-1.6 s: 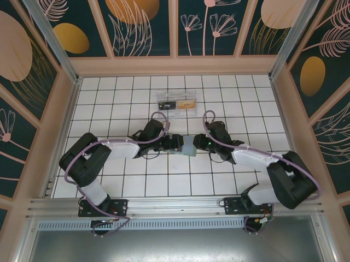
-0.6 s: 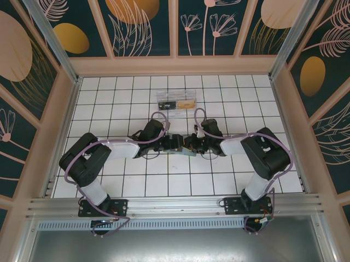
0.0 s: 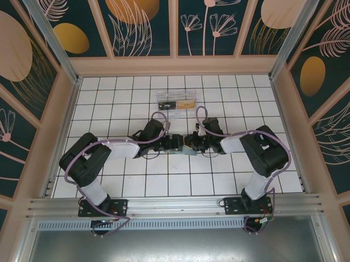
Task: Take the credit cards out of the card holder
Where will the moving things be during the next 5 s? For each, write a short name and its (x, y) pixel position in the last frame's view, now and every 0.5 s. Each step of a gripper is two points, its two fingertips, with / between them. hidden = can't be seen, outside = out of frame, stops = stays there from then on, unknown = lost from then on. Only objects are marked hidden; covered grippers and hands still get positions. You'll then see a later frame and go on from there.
black credit card: hidden hidden hidden (185, 142) (185, 142) (185, 143) (184, 143) (183, 143) (185, 143) (192, 142) (196, 135)
robot's left gripper: (171, 144)/(183, 142) (171, 144)/(183, 142) (171, 144)/(183, 142) (171, 144)/(183, 141) (177, 138)/(178, 138) (181, 143)/(181, 143) (181, 143)/(181, 143) (181, 143)/(181, 143) (180, 143)/(182, 143) (177, 133)/(185, 131) (170, 132)/(182, 130)
robot's right gripper: (183, 143)/(184, 144) (183, 144)/(183, 144) (187, 144)/(187, 144) (191, 142)/(192, 142) (191, 143)/(191, 143) (191, 143)/(191, 143) (189, 145)/(190, 145) (187, 144)/(189, 145) (188, 145)/(188, 145) (195, 141)/(196, 142) (202, 140)/(202, 140)

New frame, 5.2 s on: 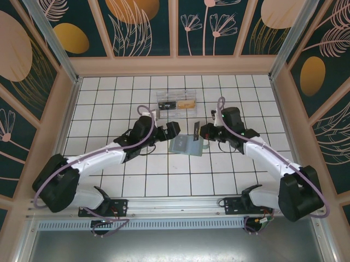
robot's left gripper: (164, 130)/(178, 126) (134, 128)/(148, 122) (121, 135)/(134, 129) (120, 137)/(134, 131) stops
robot's right gripper: (200, 132)/(200, 132) (183, 116)/(183, 116) (171, 109)/(171, 109) (171, 104)/(172, 104) (169, 101)/(169, 101) (169, 105)/(169, 105) (169, 107)/(169, 107) (168, 107)/(168, 106) (167, 106)/(167, 106) (169, 107)/(169, 107) (169, 110)/(169, 110)

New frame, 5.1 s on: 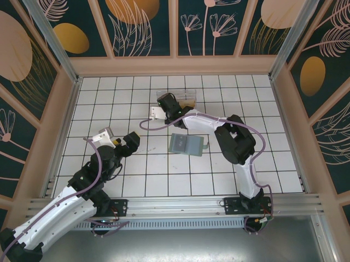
robot's left gripper: (120, 139)/(135, 133) (121, 139)/(135, 133) (120, 139)/(135, 133) (121, 140)/(136, 133) (134, 142)/(150, 136) (153, 141)/(167, 137) (165, 142)/(176, 138) (172, 144)/(183, 140) (173, 144)/(185, 141) (174, 144)/(186, 140) (174, 140)/(187, 138)
robot's right gripper: (169, 110)/(169, 110) (169, 106)/(169, 105) (169, 103)/(169, 101) (168, 101)/(169, 98) (183, 94)/(188, 91) (199, 146)/(203, 146) stops

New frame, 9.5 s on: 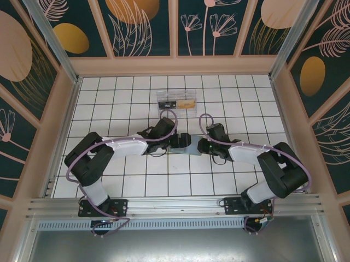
robot's left gripper: (174, 141)/(189, 140) (175, 143)/(189, 142) (177, 143)/(192, 142) (178, 144)/(192, 142) (174, 139)/(189, 138) (177, 135)/(179, 135) (175, 141)/(175, 141) stops
robot's right gripper: (200, 146)/(203, 146) (200, 146)/(203, 146) (200, 146)/(203, 146) (200, 145)/(204, 146) (204, 138)/(206, 139) (189, 139)/(191, 140) (186, 142)/(188, 143) (186, 142)/(188, 143) (186, 143)/(187, 144) (187, 143)/(187, 144) (191, 143)/(191, 144)

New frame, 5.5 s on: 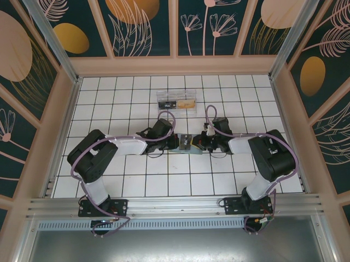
black credit card: (185, 142) (186, 142) (187, 142) (196, 140) (205, 137) hidden hidden hidden hidden hidden hidden
robot's left gripper: (177, 142)/(178, 142) (179, 143)/(179, 143) (179, 143)/(180, 143) (179, 143)/(179, 143) (172, 137)/(179, 136) (139, 128)/(155, 122) (121, 136)/(137, 130) (120, 138)/(136, 132) (114, 140)/(130, 133) stops
robot's right gripper: (191, 143)/(191, 143) (190, 142)/(191, 143) (190, 142)/(190, 142) (201, 141)/(201, 141) (210, 135)/(210, 135) (191, 109)/(191, 109) (171, 103)/(171, 102) (168, 104)/(168, 104) (166, 104)/(166, 104) (169, 107)/(169, 107) (169, 107)/(169, 107)

